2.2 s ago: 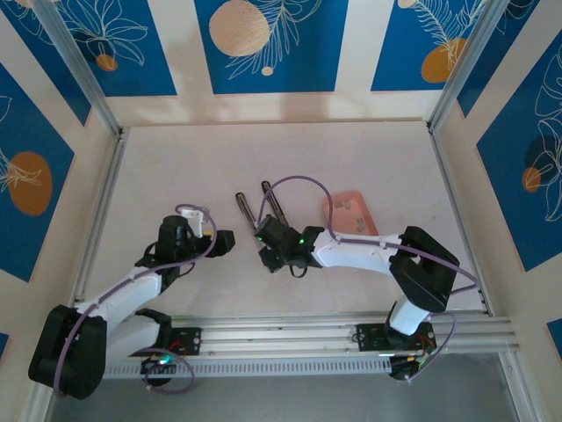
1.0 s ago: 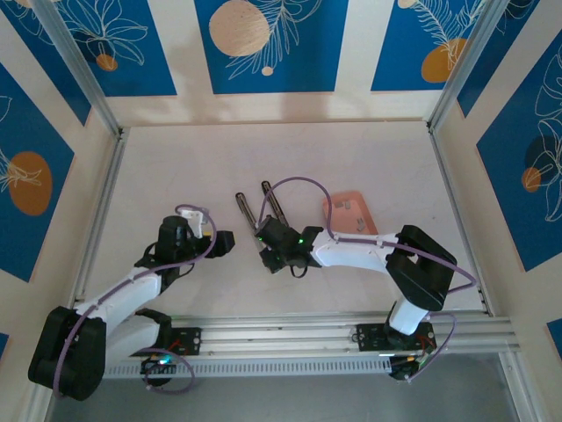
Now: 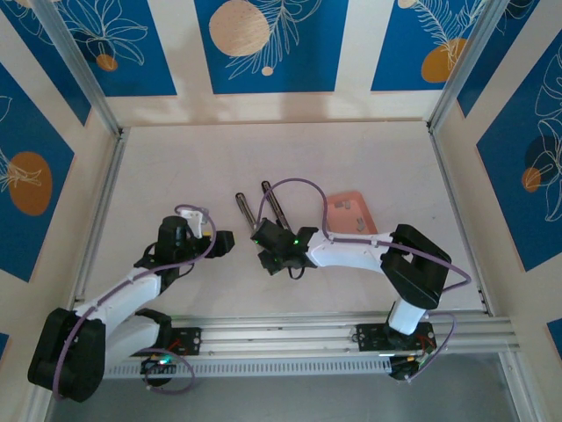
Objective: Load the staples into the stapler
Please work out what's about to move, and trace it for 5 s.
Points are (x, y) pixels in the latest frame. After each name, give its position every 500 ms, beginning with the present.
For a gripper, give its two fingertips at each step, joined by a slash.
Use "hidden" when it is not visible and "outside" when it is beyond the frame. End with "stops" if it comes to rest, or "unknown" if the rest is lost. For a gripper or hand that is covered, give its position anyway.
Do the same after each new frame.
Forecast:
strip of staples: hidden hidden hidden hidden hidden hidden hidden hidden hidden (255, 268) (244, 276)
robot's left gripper: (212, 235)/(233, 235) (212, 235)/(233, 236) (212, 235)/(233, 236) (212, 235)/(233, 236) (232, 248)/(245, 244) (223, 252)/(237, 245) (212, 255)/(229, 249) (212, 255)/(229, 249) (212, 255)/(229, 249) (212, 255)/(229, 249) (204, 259)/(222, 250)
robot's right gripper: (269, 259)/(273, 257) (268, 259)/(274, 256) (267, 258)/(275, 254) (267, 253)/(275, 249) (276, 247)/(286, 246) (266, 255)/(278, 252) (270, 264)/(279, 260) (269, 264)/(277, 259) (271, 261)/(276, 258) (270, 255)/(276, 253) (252, 266)/(263, 259)

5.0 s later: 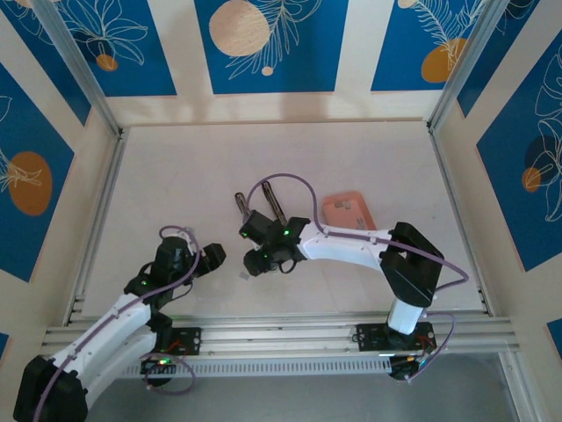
strip of staples: (244, 276) hidden hidden hidden hidden (263, 227) (261, 227) (257, 229) (255, 230) (256, 231) hidden
robot's left gripper: (205, 258)/(222, 250) (195, 258)/(210, 246) (196, 259)/(211, 247) (196, 257)/(211, 247) (201, 218)/(219, 221) (225, 209)/(238, 229) (248, 223)/(253, 246) (257, 222)/(261, 242) (259, 222)/(263, 236) (253, 227)/(255, 235) (227, 261)/(229, 267)
robot's right gripper: (253, 266)/(263, 259) (240, 277)/(250, 267) (241, 278)/(246, 272) (244, 276)/(247, 272) (252, 244)/(256, 242) (266, 228)/(268, 228) (263, 226)/(265, 226) (260, 228)/(261, 227) (258, 229)/(259, 228) (268, 229)/(271, 228) (282, 228)/(288, 227)

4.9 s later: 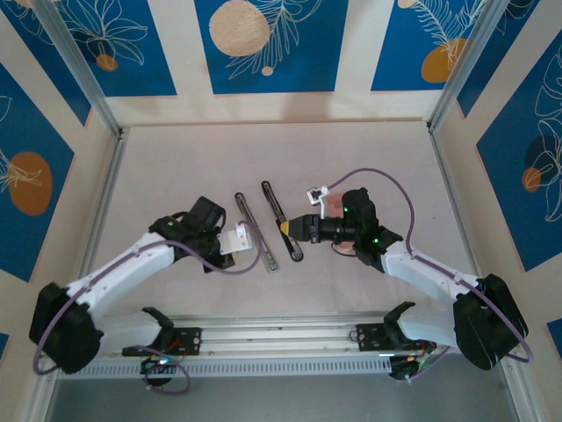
robot's left gripper: (232, 254)/(233, 260) (231, 265)/(233, 272) (237, 264)/(241, 276) (223, 231)/(238, 246) (183, 234)/(205, 230) (178, 251)/(195, 238) (178, 253)/(195, 239) (178, 253)/(195, 239) (178, 253)/(195, 239) (182, 250)/(198, 237) (208, 240)/(225, 232)
robot's right gripper: (282, 227)/(287, 226) (286, 232)/(292, 231) (286, 236)/(293, 235) (261, 241)/(271, 238) (235, 258)/(246, 253) (236, 268)/(246, 264) (234, 271)/(244, 267) (233, 268)/(240, 264) (235, 268)/(240, 265) (243, 266)/(247, 264) (265, 239)/(269, 237)

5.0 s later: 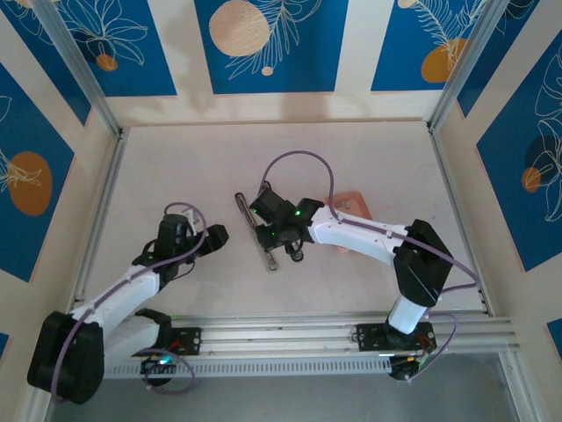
grey and silver stapler: (256, 232) (256, 232) (256, 232) (256, 232) (256, 232) (256, 232) (256, 232) (256, 232) (256, 232) (264, 234) (270, 241)
strip of staples: hidden hidden hidden hidden hidden hidden hidden hidden (269, 258) (287, 258) (295, 267)
robot's left gripper: (208, 240)/(225, 232) (212, 235)/(230, 228) (212, 234)/(230, 228) (212, 235)/(230, 228) (212, 235)/(230, 228) (212, 235)/(230, 228) (212, 234)/(230, 228) (205, 224)/(224, 215) (193, 226)/(211, 215) (193, 220)/(211, 211) (200, 207)/(215, 204)
robot's right gripper: (265, 239)/(269, 237) (265, 248)/(269, 246) (266, 253)/(270, 251) (267, 255)/(270, 253) (268, 255)/(272, 253) (268, 256)/(272, 254) (267, 259)/(274, 255) (254, 237)/(270, 229) (245, 226)/(261, 217) (251, 225)/(256, 221) (256, 232)/(261, 227)

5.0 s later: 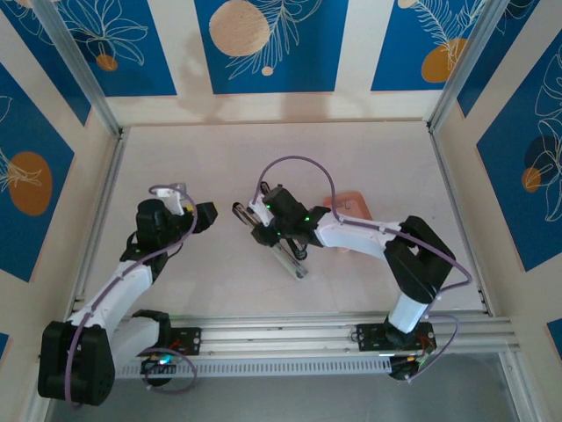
grey and silver stapler: (270, 241) (283, 249) (292, 256) (290, 260) (283, 262) (263, 268) (241, 272) (228, 271) stops
strip of staples: (295, 267) (311, 272) (322, 275) (318, 276) (309, 277) (285, 279) (260, 278) (248, 275) (244, 274) stops
robot's left gripper: (200, 206)/(215, 204) (222, 199)/(236, 212) (252, 220)/(257, 240) (265, 236)/(265, 250) (261, 245)/(261, 252) (242, 251)/(242, 260) (220, 259)/(220, 267) (213, 258)/(213, 266) (211, 258)/(212, 266) (211, 259)/(212, 267) (220, 258)/(221, 266)
robot's right gripper: (256, 232)/(261, 227) (269, 244)/(273, 237) (278, 256)/(280, 249) (275, 260)/(276, 252) (273, 261)/(274, 249) (278, 254)/(287, 245) (273, 265)/(286, 267) (258, 268)/(269, 270) (254, 272)/(263, 273) (252, 271)/(258, 272) (251, 268)/(258, 269)

